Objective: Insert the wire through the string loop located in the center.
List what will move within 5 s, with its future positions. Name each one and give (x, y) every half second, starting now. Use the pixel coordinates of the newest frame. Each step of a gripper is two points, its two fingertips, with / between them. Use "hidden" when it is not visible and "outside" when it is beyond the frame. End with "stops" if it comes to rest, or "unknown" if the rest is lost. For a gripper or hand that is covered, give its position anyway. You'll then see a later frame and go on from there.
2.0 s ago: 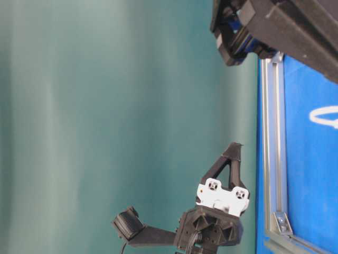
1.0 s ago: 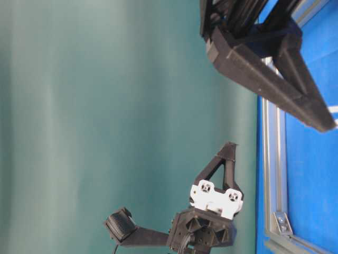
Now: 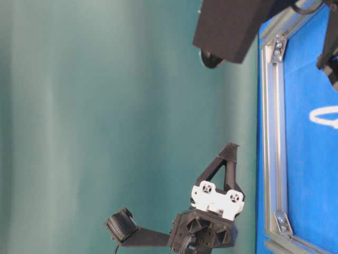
right gripper: (337, 135)/(337, 140) (337, 135)/(337, 140) (337, 127)/(337, 129) (337, 101)/(337, 102) (337, 101)/(337, 102) (337, 101)/(337, 102) (337, 99)/(337, 100) (337, 92)/(337, 93) outside outside outside

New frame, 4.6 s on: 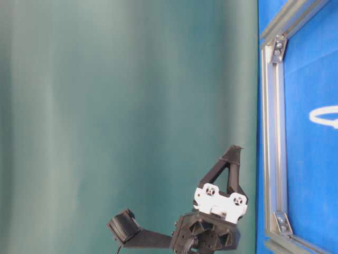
black USB wire: hidden hidden (324, 61) (324, 61) (324, 61) (323, 62) (324, 64) (330, 96) (332, 127) (332, 134) (332, 134)
left gripper: (238, 147)/(236, 146) (238, 147)/(236, 146) (238, 147)/(236, 146) (238, 147)/(236, 146) (238, 147)/(236, 146) (238, 147)/(236, 146) (238, 147)/(236, 146) (238, 147)/(236, 146) (238, 147)/(236, 146) (241, 147)/(238, 147) (251, 149)/(248, 148)
right gripper: outside outside (323, 25)/(318, 28) (323, 25)/(318, 28) (323, 26)/(317, 28) (322, 27)/(316, 29) (323, 29)/(317, 31) (330, 59)/(324, 61) (333, 99)/(326, 100) (333, 108)/(326, 110) (333, 108)/(326, 110)

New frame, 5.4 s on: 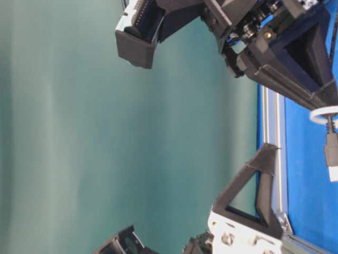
left gripper: (274, 146)/(269, 145) (296, 150)/(291, 148) (301, 151)/(291, 148) (308, 151)/(288, 147) (337, 149)/(318, 143) (337, 150)/(326, 141) (337, 151)/(329, 141) (337, 151)/(330, 142) (337, 148)/(331, 142) (337, 144)/(333, 142) (337, 144)/(333, 142)
right gripper: (333, 108)/(326, 110) (333, 108)/(326, 110) (333, 108)/(326, 110) (333, 108)/(326, 110) (333, 108)/(326, 110) (333, 108)/(326, 110) (333, 108)/(326, 110) (333, 108)/(326, 110) (334, 107)/(327, 110) (337, 105)/(325, 111) (337, 104)/(319, 114)

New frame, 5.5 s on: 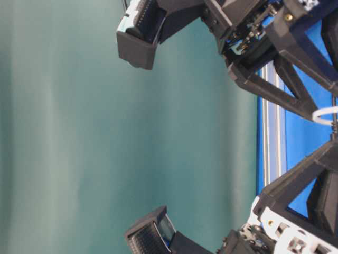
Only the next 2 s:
black USB wire: (335, 132) (334, 147) hidden hidden hidden
left gripper: (337, 144)/(334, 142) (337, 171)/(335, 169) outside outside outside

